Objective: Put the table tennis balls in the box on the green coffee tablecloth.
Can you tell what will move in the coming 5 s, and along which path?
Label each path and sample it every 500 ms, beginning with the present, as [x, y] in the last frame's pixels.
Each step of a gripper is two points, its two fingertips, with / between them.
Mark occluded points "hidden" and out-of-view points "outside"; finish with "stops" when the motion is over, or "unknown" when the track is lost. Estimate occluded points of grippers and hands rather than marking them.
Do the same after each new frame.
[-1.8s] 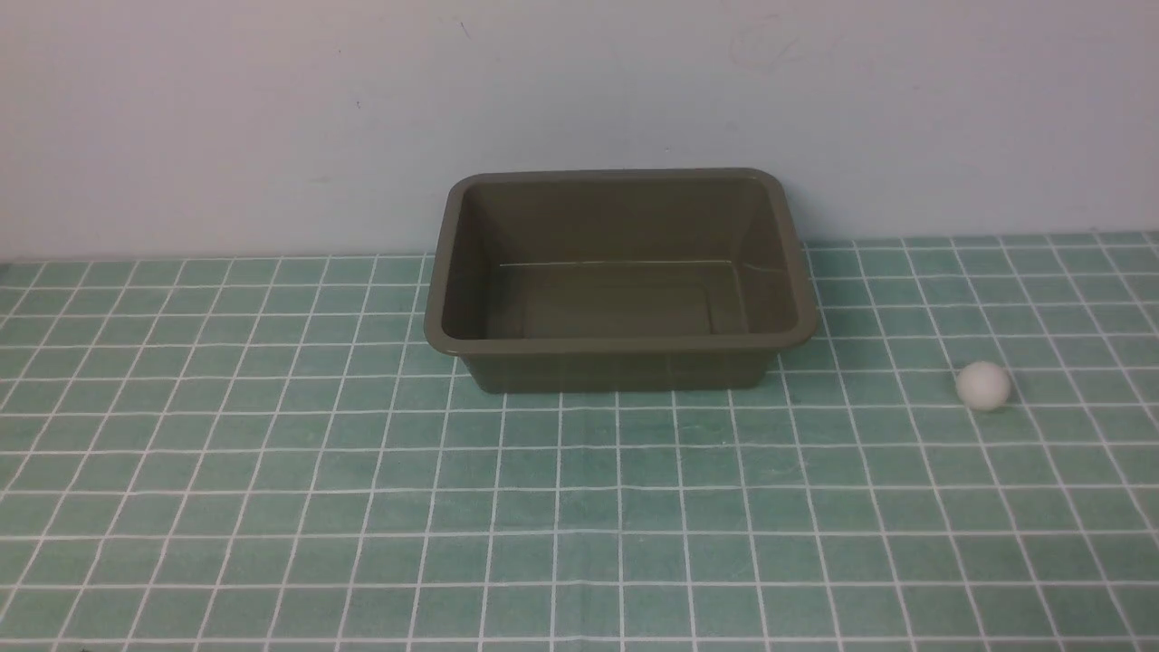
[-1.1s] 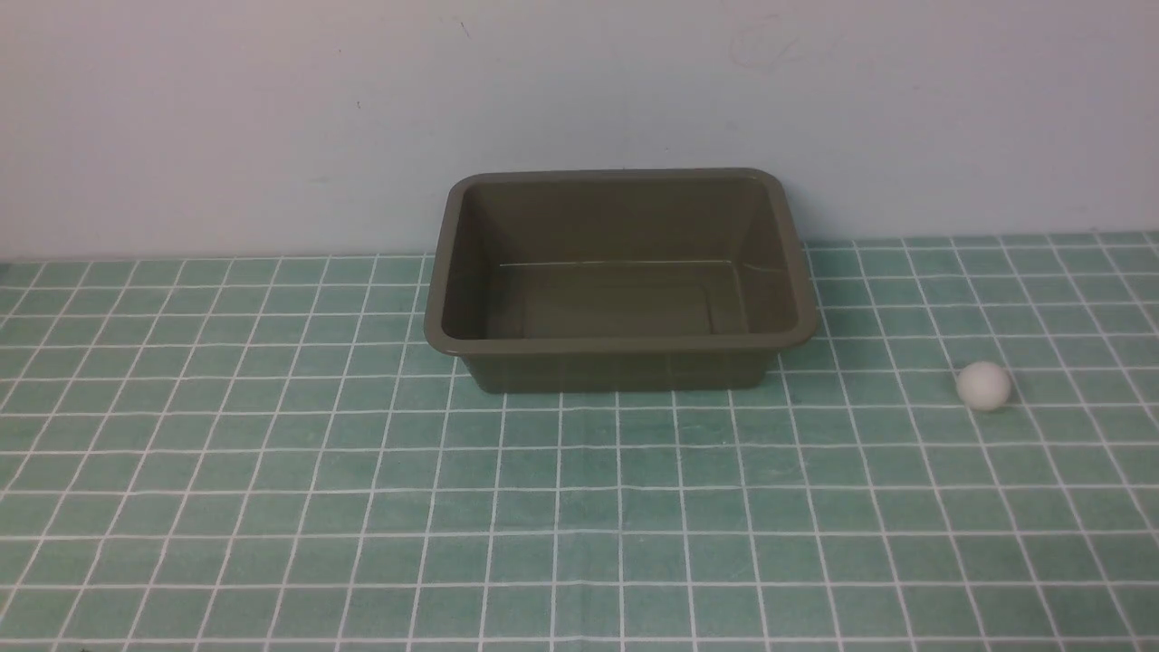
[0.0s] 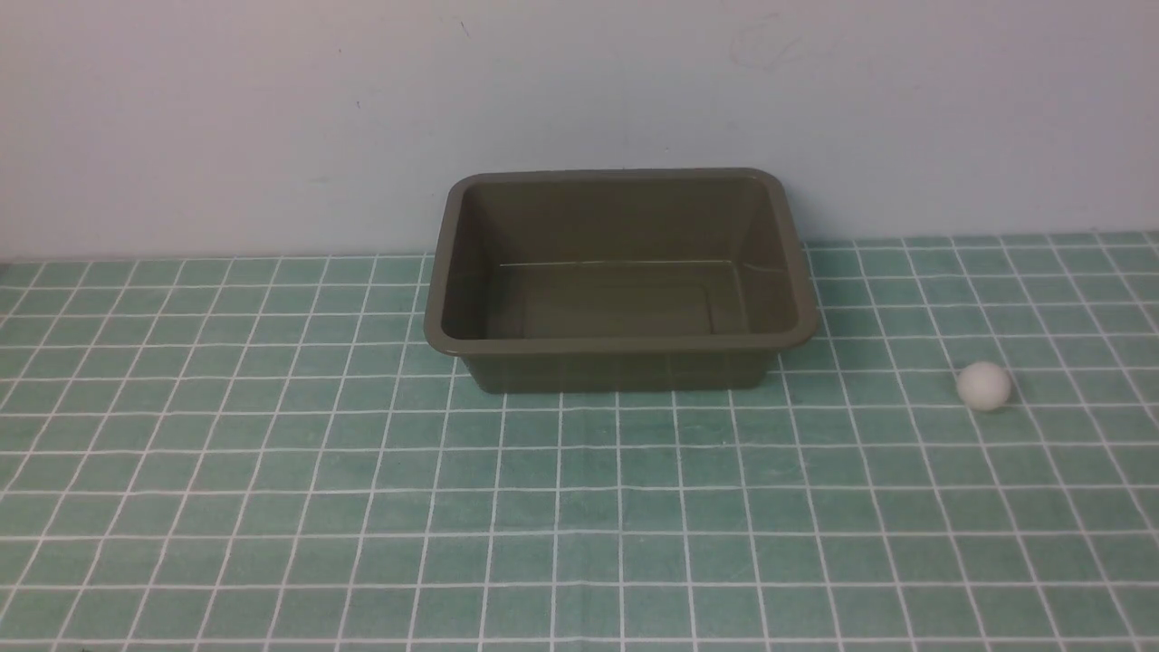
white table tennis ball: [983, 386] [983, 386] [983, 386] [983, 386] [983, 386] [984, 386] [985, 365] [922, 323] [764, 291] hidden hidden
robot's right gripper: outside outside outside [1017, 235]/[1065, 230] [983, 321]/[1047, 311] [963, 361]/[1023, 352] [955, 380]/[1001, 374] [885, 194]/[928, 195] [674, 267]/[712, 252] [671, 284]/[715, 266] [736, 137]/[790, 113]

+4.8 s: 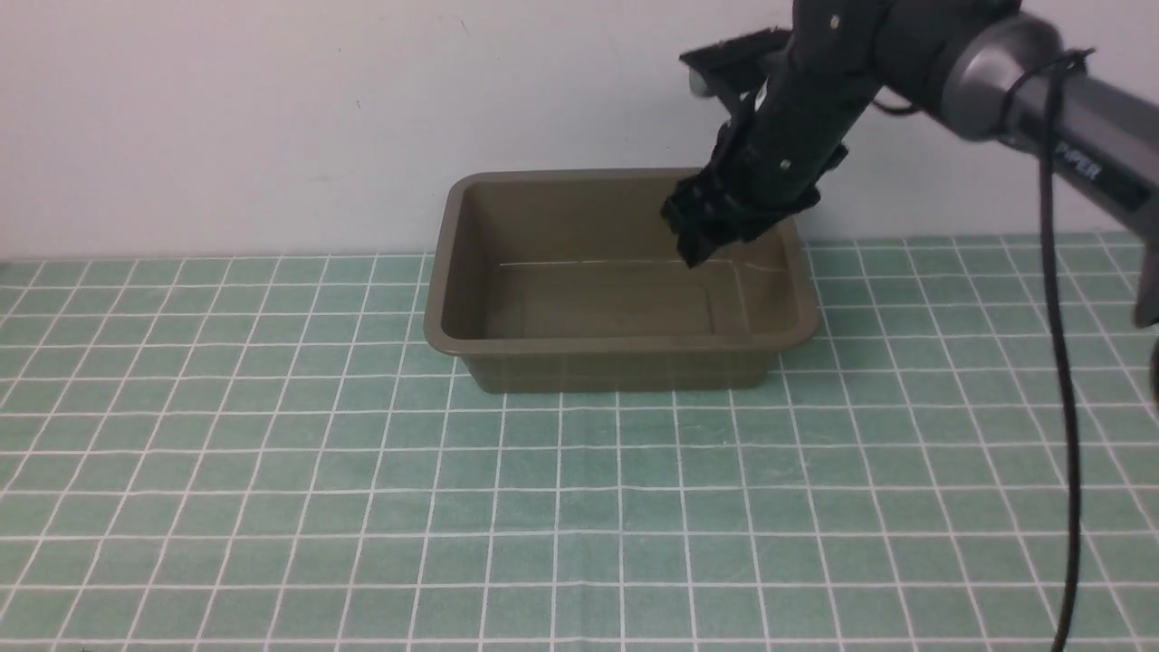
robot's right gripper: [679, 264]/[725, 245] outside outside outside outside outside outside outside outside outside outside

